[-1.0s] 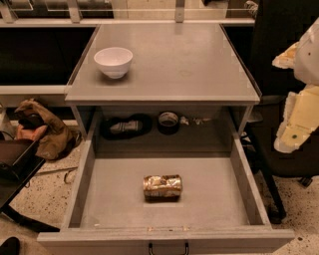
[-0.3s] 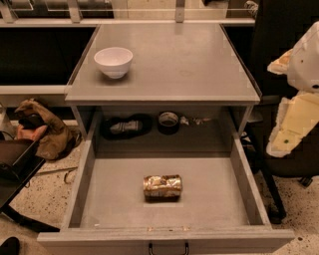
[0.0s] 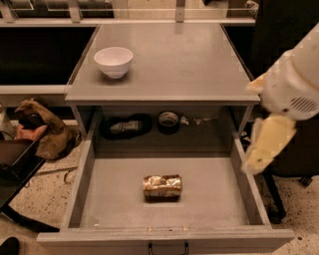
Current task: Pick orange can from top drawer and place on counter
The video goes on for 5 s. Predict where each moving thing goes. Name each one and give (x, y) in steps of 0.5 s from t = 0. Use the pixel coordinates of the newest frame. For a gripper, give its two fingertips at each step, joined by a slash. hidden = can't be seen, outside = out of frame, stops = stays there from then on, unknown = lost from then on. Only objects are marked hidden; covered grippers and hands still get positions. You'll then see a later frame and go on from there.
robot gripper: (248, 171)/(247, 88) (230, 197)/(222, 117) (226, 200)/(219, 120) (197, 223)/(194, 152) (178, 232)/(180, 164) (168, 226)/(171, 160) (160, 205)/(163, 144) (154, 213)/(159, 154) (150, 220)/(157, 162) (145, 215)/(152, 164) (143, 204)/(148, 175)

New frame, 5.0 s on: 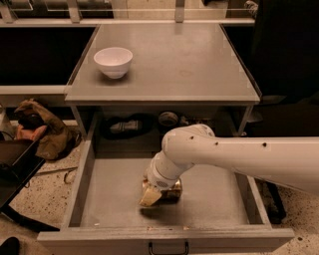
orange can: (162, 188) (164, 186) (170, 174) (170, 144) (172, 120) (171, 115) (169, 102) (167, 82) (168, 76) (166, 81) (165, 83)
robot gripper: (143, 204)/(148, 175) (145, 200)/(148, 174) (150, 186)/(153, 161) (149, 154)/(152, 132) (150, 131)/(151, 107) (148, 126)/(150, 102) (147, 113)/(150, 88) (146, 93)/(148, 69) (147, 85)/(151, 64) (146, 91)/(149, 69) (146, 96)/(150, 68)

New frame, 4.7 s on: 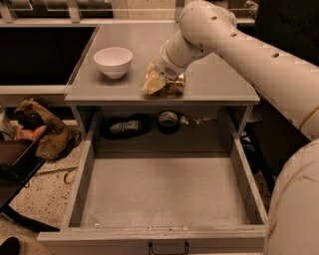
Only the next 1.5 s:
robot gripper: (145, 93)/(149, 71) (146, 97)/(151, 67) (147, 102)/(154, 63) (147, 105)/(156, 60)

